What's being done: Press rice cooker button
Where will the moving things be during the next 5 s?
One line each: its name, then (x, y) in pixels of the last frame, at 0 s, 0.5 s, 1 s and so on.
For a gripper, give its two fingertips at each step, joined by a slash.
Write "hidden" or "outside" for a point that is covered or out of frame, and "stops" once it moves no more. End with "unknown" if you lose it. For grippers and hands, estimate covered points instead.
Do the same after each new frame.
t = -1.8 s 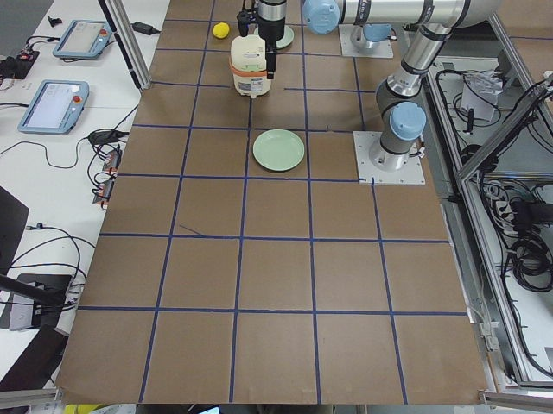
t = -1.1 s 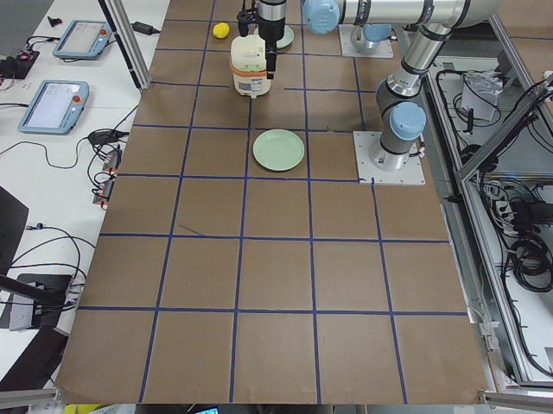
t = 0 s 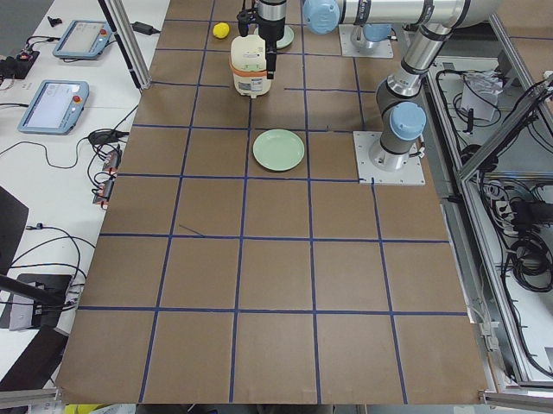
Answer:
robot's right gripper: outside outside outside outside outside (252, 6)/(252, 6) (246, 20)/(246, 20) (245, 27)/(245, 27) (247, 32)/(247, 32) stops

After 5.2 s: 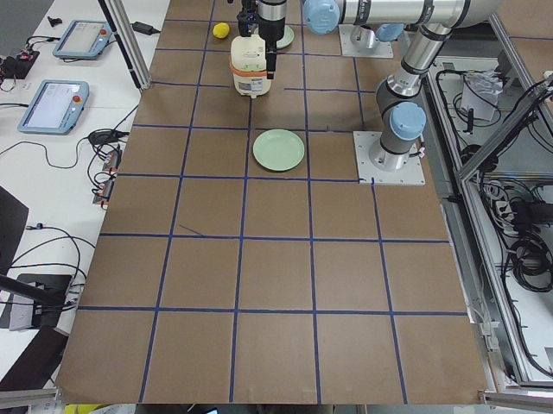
robot's right gripper: (248, 35)/(248, 35) (250, 33)/(250, 33) (252, 30)/(252, 30) (253, 27)/(253, 23) (253, 25)/(254, 11) (251, 12)/outside outside outside outside outside outside

